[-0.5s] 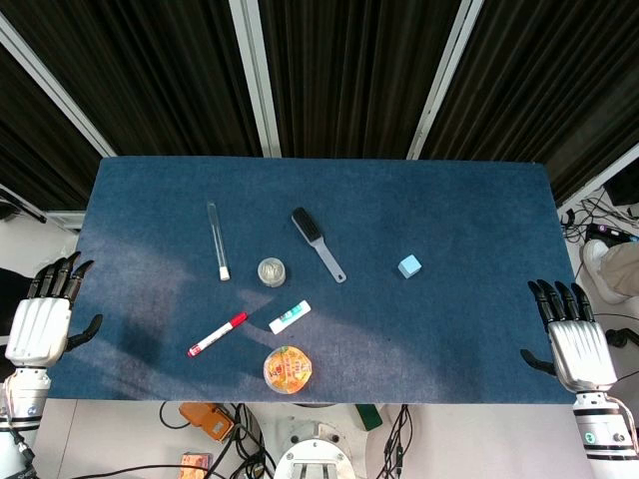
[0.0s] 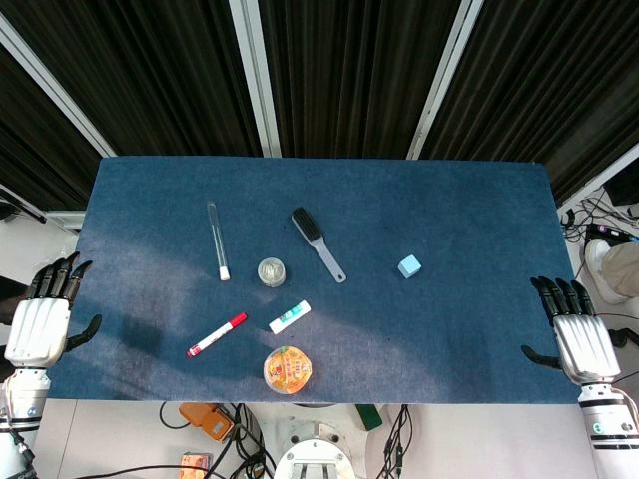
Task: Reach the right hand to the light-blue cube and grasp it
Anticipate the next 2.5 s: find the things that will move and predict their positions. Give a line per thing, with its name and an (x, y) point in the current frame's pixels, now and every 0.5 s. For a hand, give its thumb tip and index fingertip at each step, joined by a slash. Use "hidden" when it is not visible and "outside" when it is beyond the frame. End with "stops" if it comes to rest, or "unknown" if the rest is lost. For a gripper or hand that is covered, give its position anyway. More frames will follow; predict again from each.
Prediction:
right robot hand: (522, 347)/(531, 278) (499, 319)/(503, 269) (464, 295)/(465, 256) (437, 283)/(438, 249) (419, 276)/(422, 245) (398, 276)/(399, 249)

